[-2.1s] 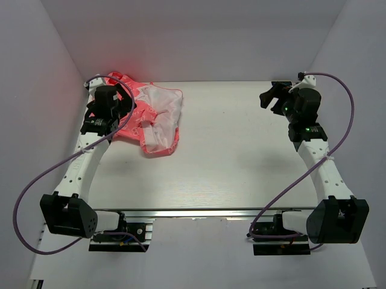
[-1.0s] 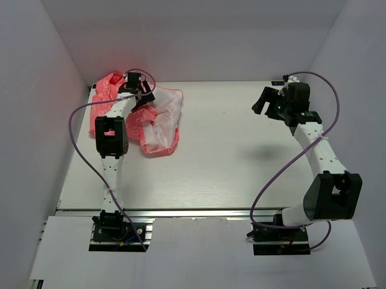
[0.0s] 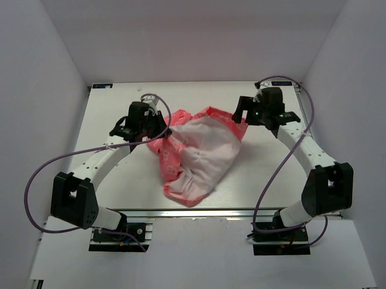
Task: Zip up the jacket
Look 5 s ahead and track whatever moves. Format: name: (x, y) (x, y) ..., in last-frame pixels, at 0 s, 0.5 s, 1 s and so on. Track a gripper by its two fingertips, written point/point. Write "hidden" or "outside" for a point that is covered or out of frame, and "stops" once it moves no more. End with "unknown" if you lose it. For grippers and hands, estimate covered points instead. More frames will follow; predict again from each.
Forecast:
coral pink jacket with white lining: (197, 152) (195, 160) (192, 160) (192, 160) (195, 153) (202, 140) (209, 113) (212, 110) (218, 130) (221, 129) (221, 126)
robot's left gripper: (168, 132)/(171, 131) (152, 146)/(170, 142) (141, 149)/(159, 144) (141, 140)/(159, 135) (155, 135)/(172, 131) (173, 132)/(173, 132) (161, 81)/(161, 81) (149, 69)/(149, 69) (160, 101)/(176, 97) (151, 125)/(168, 120) (163, 146)/(174, 142)
robot's right gripper: (233, 117)/(250, 119) (230, 129)/(246, 127) (220, 120)/(235, 115) (195, 136)/(201, 134) (220, 138)/(220, 138) (226, 143)/(226, 143) (250, 73)/(250, 73) (263, 49)/(263, 49) (239, 88)/(252, 91) (279, 124)/(294, 134) (282, 154)/(294, 168)

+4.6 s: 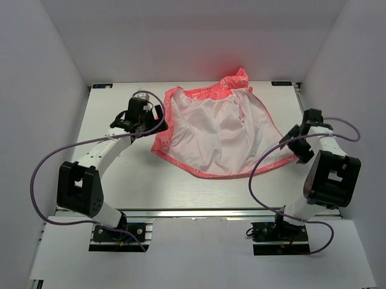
coral pink jacket with white lining: (221, 129) (221, 126) (220, 123) (216, 122) (210, 130) (204, 137) (205, 131) (208, 117) stops
robot's left gripper: (150, 132)/(167, 127) (167, 143)/(172, 141) (168, 135)/(168, 135) (163, 125)/(164, 125) (149, 157)/(161, 151) (149, 151)/(164, 144) (164, 150)/(177, 143) (165, 138)/(179, 132) (168, 144)/(183, 140) (169, 140)/(183, 135) (170, 138)/(183, 135)
robot's right gripper: (282, 149)/(296, 161) (281, 152)/(293, 166) (278, 151)/(279, 152) (265, 112)/(265, 112) (215, 185)/(216, 183) (212, 177)/(226, 168) (222, 155)/(236, 155) (229, 130)/(245, 129) (212, 150)/(225, 144) (218, 156)/(228, 152) (217, 158)/(227, 155)

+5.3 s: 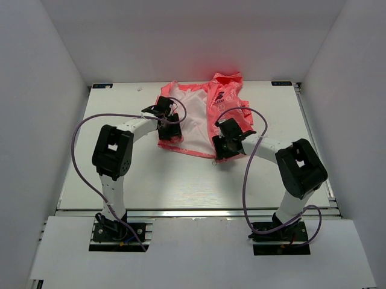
coral pink jacket with white lining: (206, 117) (207, 117) (207, 119) (207, 120) (208, 121) (208, 122) (209, 122) (208, 123) (208, 127) stops
robot's left gripper: (171, 139)/(181, 137) (173, 139)/(179, 137) (175, 139)/(175, 139) (175, 139)/(175, 139) (180, 132)/(180, 132) (195, 135)/(195, 135) (197, 132)/(197, 132) (195, 129)/(195, 129) stops
robot's right gripper: (218, 157)/(227, 155) (224, 155)/(224, 155) (227, 157)/(228, 157) (225, 163)/(225, 163) (219, 147)/(219, 147) (207, 137)/(207, 137) (205, 130)/(205, 130) (206, 121)/(206, 121) (207, 128)/(207, 128) stops

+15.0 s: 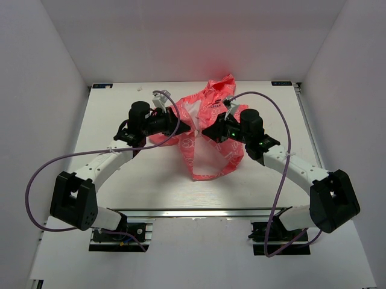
robot's left gripper: (190, 127)/(190, 127) (190, 129)/(190, 129) (190, 128)/(190, 128) (190, 129)/(190, 129) (190, 131)/(190, 131) (189, 134)/(189, 134) (190, 134)/(195, 137) (195, 135)/(195, 136) (193, 135)/(195, 136) stops
robot's right gripper: (202, 131)/(202, 131) (202, 131)/(202, 131) (201, 132)/(201, 132) (201, 132)/(201, 132) (200, 132)/(200, 132) (199, 132)/(199, 132) (197, 136)/(197, 136) stops

